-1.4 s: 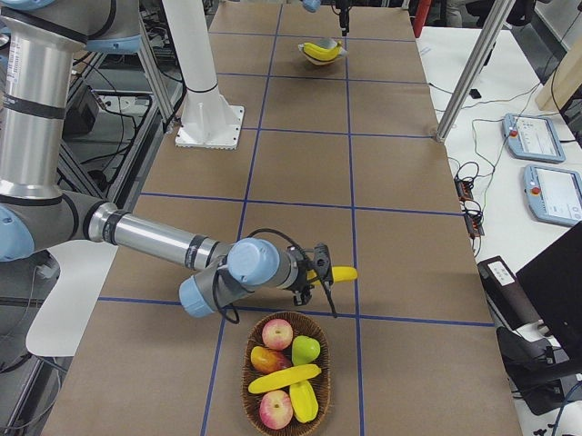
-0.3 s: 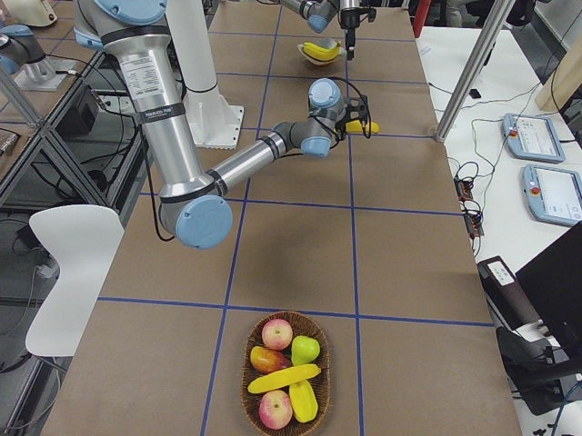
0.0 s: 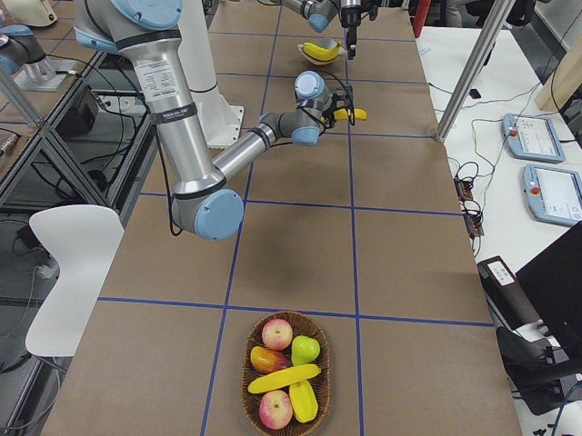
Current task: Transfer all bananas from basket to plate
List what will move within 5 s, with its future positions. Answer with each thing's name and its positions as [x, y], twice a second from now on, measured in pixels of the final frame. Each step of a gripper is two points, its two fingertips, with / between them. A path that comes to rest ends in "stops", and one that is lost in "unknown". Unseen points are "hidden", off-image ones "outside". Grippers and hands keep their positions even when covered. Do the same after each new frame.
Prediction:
yellow banana: [348, 114] [343, 105] [338, 96] [334, 89] [334, 85] [333, 80] [335, 75] [336, 69] [339, 59] [337, 49] [329, 45]
robot's left gripper: [350, 60]/[351, 57] [348, 65]/[350, 62] [344, 74]/[348, 70] [339, 80]/[343, 76] [337, 84]/[341, 80] [335, 87]/[338, 84] [335, 87]/[337, 85] [342, 81]/[345, 81] [345, 64]/[346, 65] [346, 47]/[346, 50] [333, 47]/[332, 53]
robot's right gripper: [334, 111]/[334, 121] [323, 98]/[324, 109] [322, 92]/[322, 102] [320, 84]/[320, 95] [318, 78]/[319, 89] [318, 77]/[318, 88] [317, 72]/[318, 91] [318, 86]/[318, 111] [326, 111]/[325, 136] [330, 120]/[329, 144] [332, 124]/[330, 148]

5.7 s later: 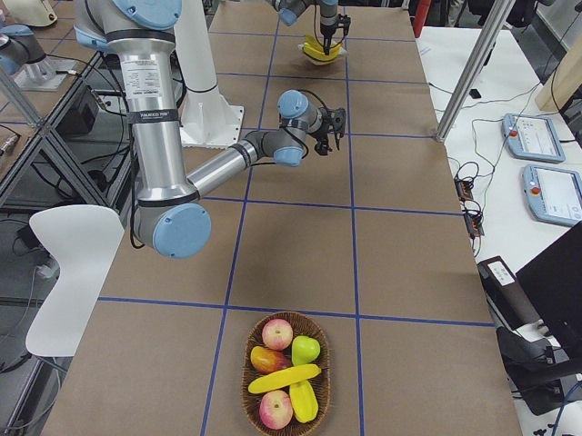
yellow banana: [285, 378] [285, 378] [285, 378] [285, 378] [285, 378] [285, 378] [285, 378] [285, 377] [286, 375] [286, 374] [301, 358]
robot's right gripper: [332, 126]/[330, 149] [332, 125]/[330, 149] [332, 124]/[330, 148] [331, 142]/[329, 166] [330, 196]/[327, 221] [317, 286]/[318, 317] [292, 340]/[294, 375] [276, 353]/[278, 388] [276, 359]/[277, 387] [278, 365]/[279, 383] [291, 358]/[292, 374]

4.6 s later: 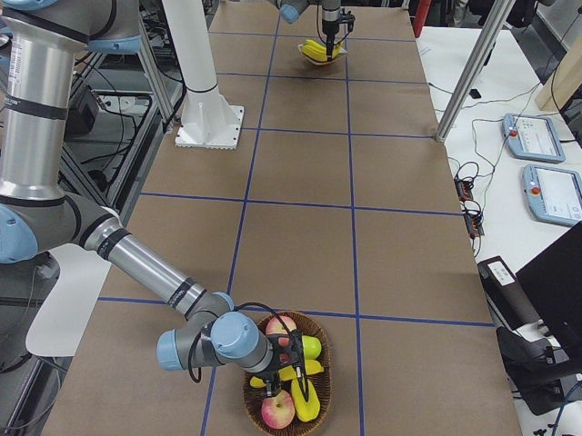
yellow banana: [286, 373] [306, 353] [329, 309] [354, 251] [379, 193] [368, 147] [355, 109] [343, 93] [335, 83] [332, 78] [329, 75]
robot's left gripper: [330, 51]/[328, 61] [330, 51]/[328, 61] [331, 51]/[329, 61] [335, 54]/[333, 63] [342, 63]/[341, 68] [347, 64]/[345, 68] [347, 65]/[343, 67] [340, 67]/[334, 66] [329, 69]/[322, 66] [323, 72]/[315, 68] [322, 74]/[313, 70]
robot's right gripper: [280, 365]/[281, 381] [294, 353]/[296, 369] [322, 316]/[324, 332] [359, 252]/[359, 267] [366, 184]/[366, 197] [361, 132]/[360, 143] [344, 102]/[343, 112] [333, 85]/[332, 95] [331, 78]/[330, 88] [331, 70]/[330, 81] [329, 69]/[328, 79]

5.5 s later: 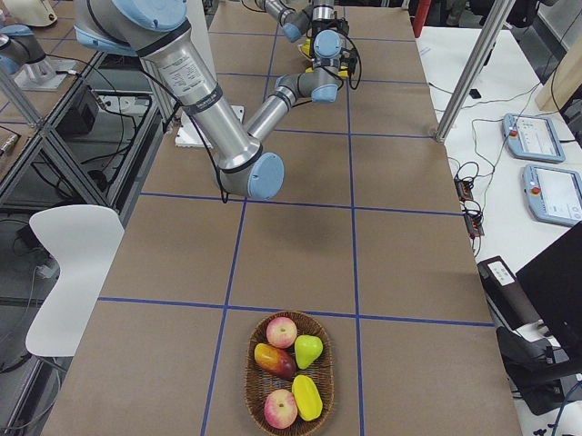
yellow banana: [326, 74] [330, 71] [334, 68] [337, 65] [342, 53] [345, 40] [343, 30] [338, 29] [335, 30] [332, 34] [329, 37]
robot's left gripper: [322, 75]/[314, 71] [320, 76]/[315, 73] [319, 76]/[316, 74] [326, 70]/[324, 69] [339, 57]/[338, 58] [336, 43]/[333, 47] [332, 31]/[329, 36] [328, 26]/[325, 31] [324, 30]/[320, 35] [320, 33]/[316, 37] [319, 33]/[315, 38]
robot's right gripper: [327, 66]/[326, 76] [327, 65]/[325, 75] [327, 61]/[325, 77] [329, 69]/[327, 94] [334, 95]/[331, 119] [332, 107]/[329, 132] stops

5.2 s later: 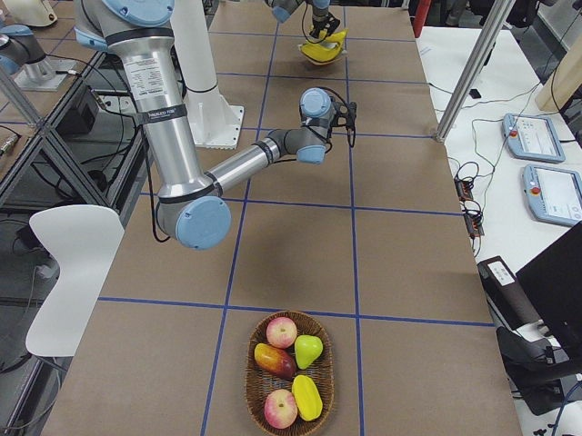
robot's left gripper: [319, 33]/[316, 38] [325, 28]/[315, 41] [331, 27]/[321, 39] [337, 12]/[330, 23] [339, 1]/[335, 10] stops
robot's right gripper: [332, 111]/[329, 135] [332, 110]/[329, 135] [336, 113]/[332, 138] [347, 150]/[344, 176] [364, 192]/[363, 220] [360, 230]/[363, 259] [347, 240]/[352, 270] [339, 239]/[344, 269] [334, 242]/[340, 272] stops

